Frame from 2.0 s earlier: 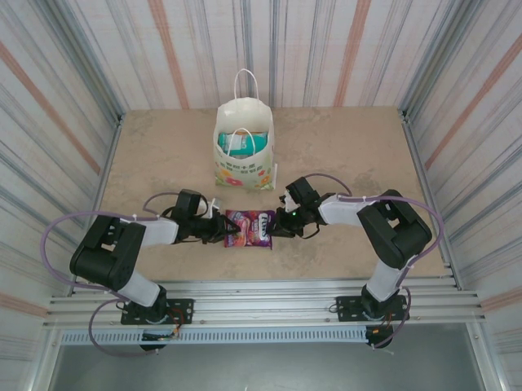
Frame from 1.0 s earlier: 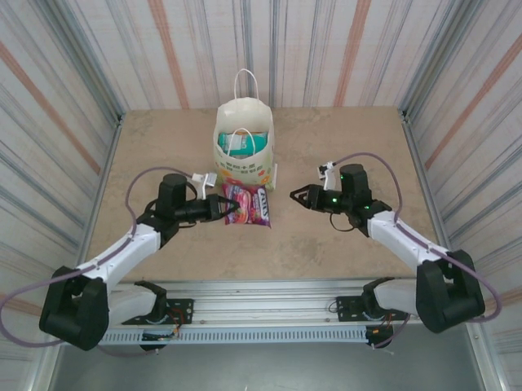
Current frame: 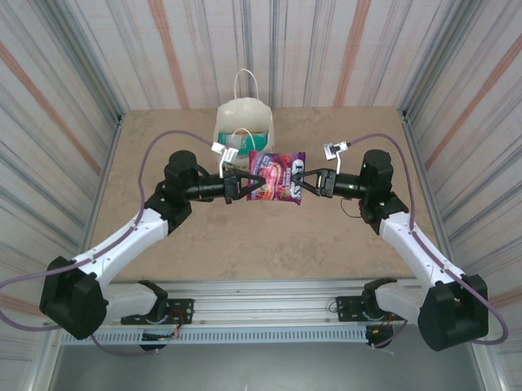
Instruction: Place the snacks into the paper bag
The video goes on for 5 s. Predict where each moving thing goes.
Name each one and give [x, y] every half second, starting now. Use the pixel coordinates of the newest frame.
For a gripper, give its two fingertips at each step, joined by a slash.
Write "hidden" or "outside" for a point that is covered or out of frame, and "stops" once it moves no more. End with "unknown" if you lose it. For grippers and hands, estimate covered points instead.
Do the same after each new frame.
purple Fox's candy packet: [277, 177] [280, 175] [284, 166] [288, 132] [259, 122] [242, 126] [240, 136] [242, 141] stops
robot's left gripper: [264, 181]/[264, 181] [266, 178]/[266, 179] [251, 171]/[260, 175] [193, 178]/[209, 173] [184, 187]/[201, 180] [183, 187]/[200, 179] [184, 187]/[201, 179] [185, 178]/[201, 171] [191, 159]/[206, 157] [194, 143]/[211, 140] [206, 129]/[225, 127]
robot's right gripper: [292, 179]/[295, 178] [293, 179]/[294, 179] [300, 170]/[301, 170] [304, 129]/[306, 130] [270, 116]/[273, 118] [248, 122]/[251, 124] [242, 134]/[245, 136] [251, 125]/[263, 130] [277, 121]/[292, 126] [273, 122]/[287, 127] [262, 120]/[277, 123]

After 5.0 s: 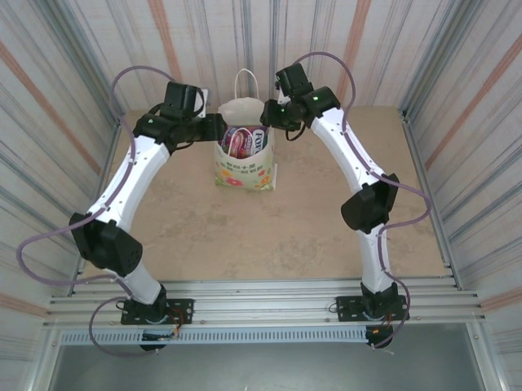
purple Fox's candy packet: [244, 142] [244, 142] [244, 142] [255, 142] [269, 152] [279, 175] stops
floral paper bag: [245, 145] [245, 145] [245, 145] [257, 145] [271, 153] [279, 174] stops
robot's left gripper: [207, 129]/[225, 127] [211, 129]/[223, 129] [218, 130]/[219, 130] [223, 133]/[223, 133] [241, 144]/[241, 144] [237, 155]/[255, 155] [177, 148]/[209, 144] [156, 184]/[186, 179] [157, 176]/[186, 177] [145, 172]/[175, 171] [157, 189]/[184, 189]
robot's right gripper: [262, 120]/[276, 123] [263, 128]/[272, 130] [269, 129]/[269, 129] [276, 126]/[276, 126] [298, 134]/[298, 134] [305, 141]/[318, 143] [340, 145]/[369, 151] [343, 181]/[369, 184] stops

